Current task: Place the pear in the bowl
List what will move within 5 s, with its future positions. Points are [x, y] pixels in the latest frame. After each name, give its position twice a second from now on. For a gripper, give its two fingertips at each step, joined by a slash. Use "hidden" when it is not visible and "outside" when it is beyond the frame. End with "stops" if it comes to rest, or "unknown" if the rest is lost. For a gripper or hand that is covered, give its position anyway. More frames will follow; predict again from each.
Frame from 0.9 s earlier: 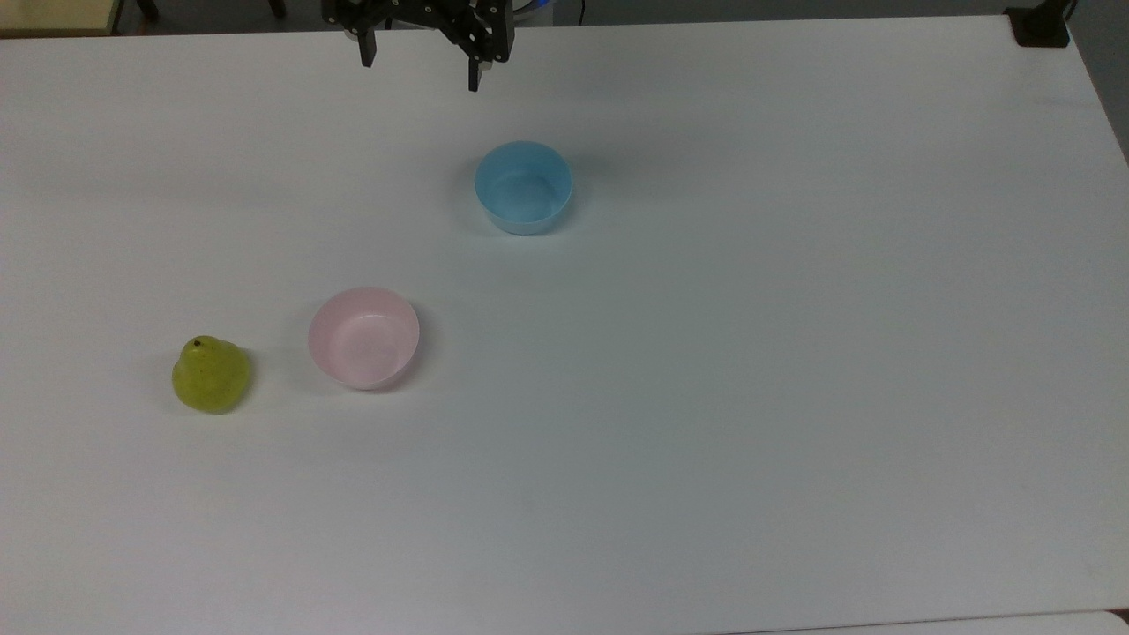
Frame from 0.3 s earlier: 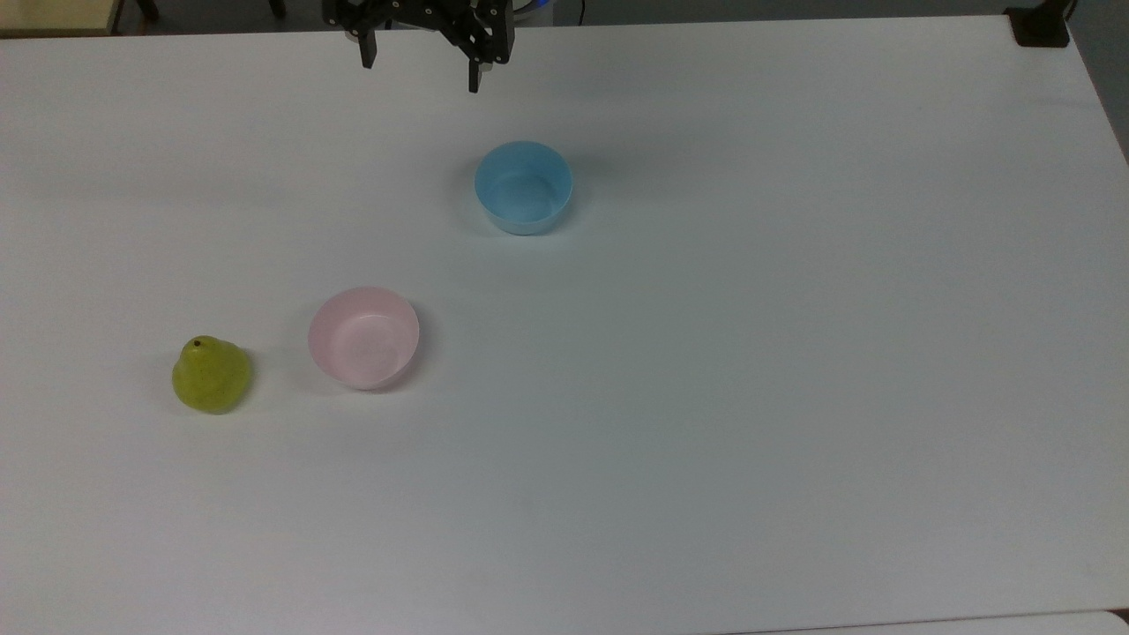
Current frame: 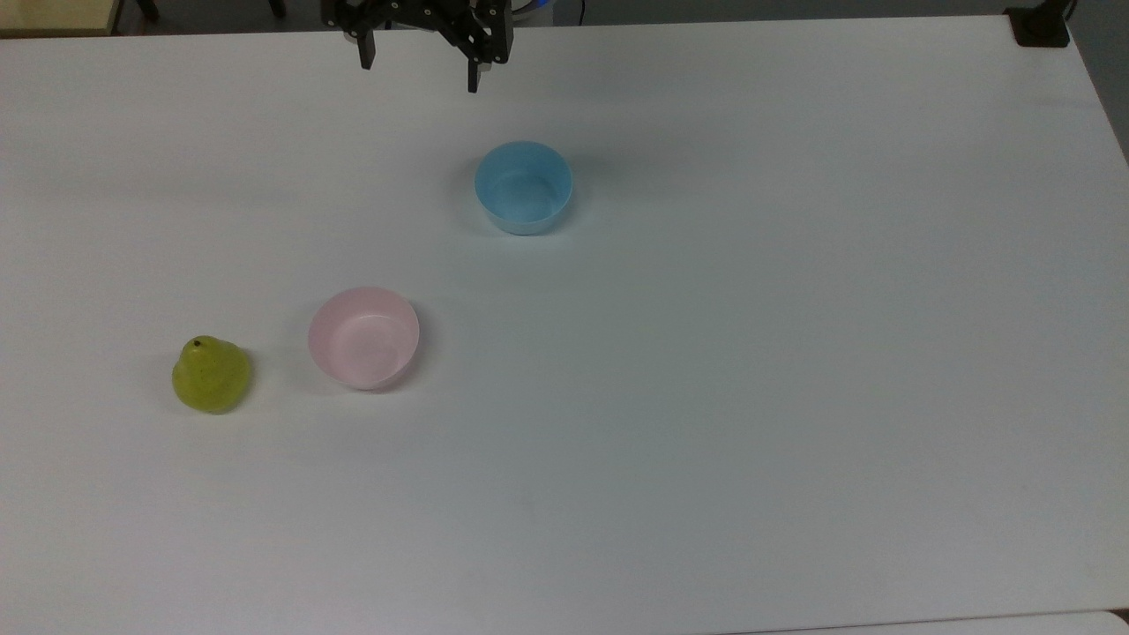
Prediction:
green pear: [212, 376] [212, 376] [212, 376] [212, 376] [212, 376] [212, 376] [212, 376] [209, 377] [206, 379] [186, 365] [234, 328]
gripper: [372, 64]/[467, 85] [335, 96]/[433, 108] [259, 169]/[354, 180] [207, 226]/[298, 242] [163, 289]/[248, 309] [158, 331]/[237, 352] [167, 351]/[243, 370] [176, 367]/[243, 383] [179, 371]/[237, 385] [154, 363]/[216, 379] [198, 324]/[261, 338]

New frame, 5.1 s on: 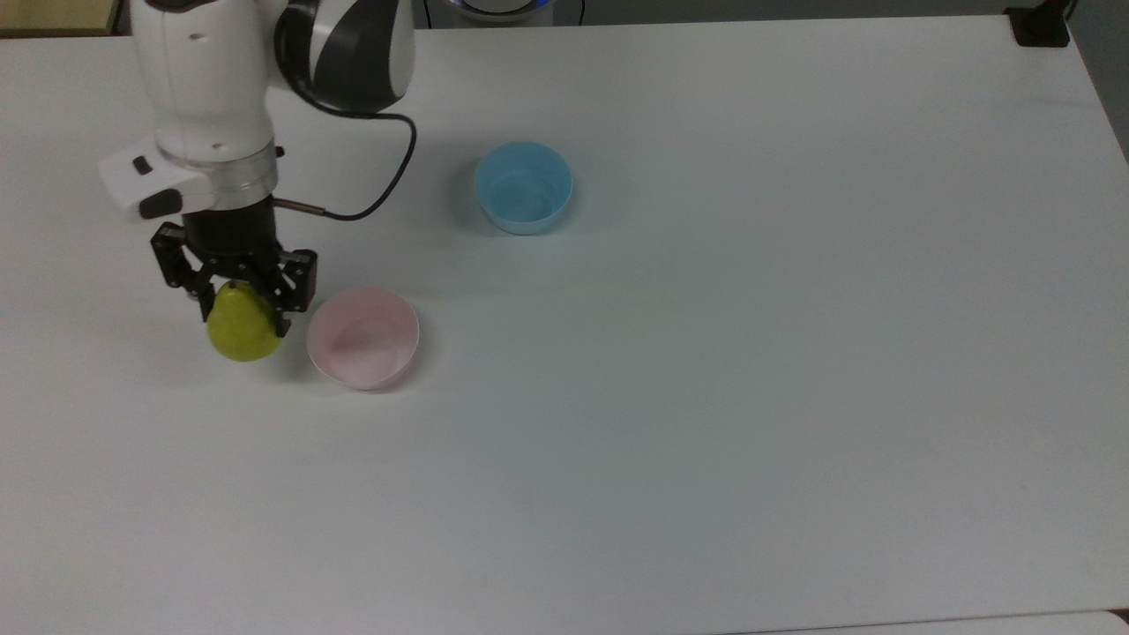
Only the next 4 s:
green pear: [245, 321] [322, 313] [344, 315] [349, 323] [353, 333] stops
gripper: [210, 319]/[274, 333] [290, 309]/[352, 321] [314, 313]/[374, 324] [320, 319]/[378, 331] [317, 323]/[384, 336] [297, 309]/[380, 325] [346, 216]/[440, 229] [367, 109]/[462, 121] unknown

